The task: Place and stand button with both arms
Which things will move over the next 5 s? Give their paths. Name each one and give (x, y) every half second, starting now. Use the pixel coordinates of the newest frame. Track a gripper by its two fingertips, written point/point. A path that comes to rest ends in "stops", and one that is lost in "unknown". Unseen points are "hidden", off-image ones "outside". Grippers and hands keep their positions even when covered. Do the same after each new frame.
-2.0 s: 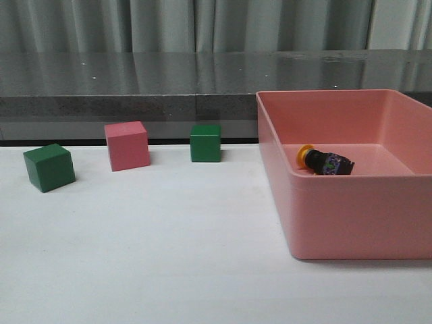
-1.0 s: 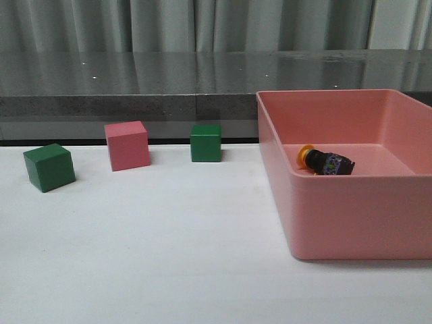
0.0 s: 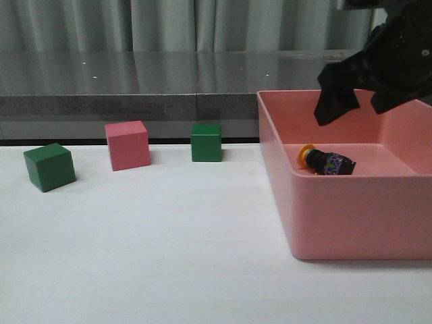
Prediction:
yellow-capped push button: (326, 161) (326, 161) (328, 163) (259, 160) (173, 156) (125, 181) (126, 200) (129, 204) stops
robot's right gripper: (327, 117)/(371, 111) (306, 159)/(343, 149) (322, 182)/(339, 178) (304, 50)/(321, 46) (170, 129)/(178, 117) (136, 206)/(142, 190) (132, 223)/(139, 207) (127, 214)/(140, 185) (187, 40)/(202, 36) outside outside

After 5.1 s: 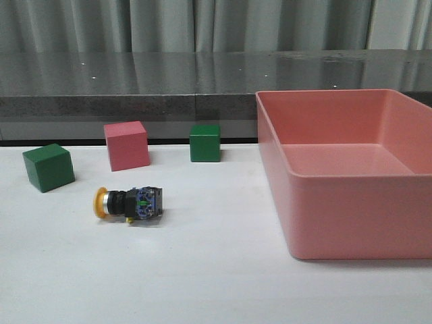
yellow-capped push button: (129, 204) (129, 204) (129, 204) (129, 204) (129, 204) (129, 204) (105, 171) (69, 134) (68, 160) (74, 171) (78, 184)
robot's left gripper: outside outside outside (89, 103)/(92, 124) (115, 166)/(109, 197) (122, 204)/(118, 233) (98, 198)/(94, 211) (35, 108)/(23, 124) (67, 137)/(49, 153) (73, 144)/(56, 159) (74, 161)/(56, 175)

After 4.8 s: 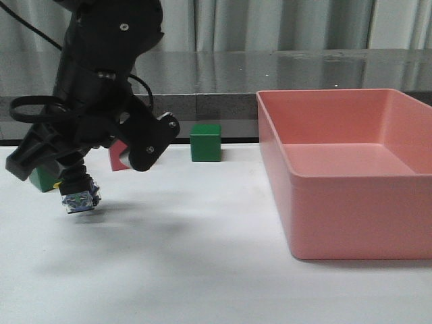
yellow-capped push button: (77, 182) (80, 189) (82, 193) stops
robot's left gripper: (74, 153)/(56, 167) (75, 162)/(55, 178) (91, 152)/(55, 183) (8, 68)/outside outside outside stops

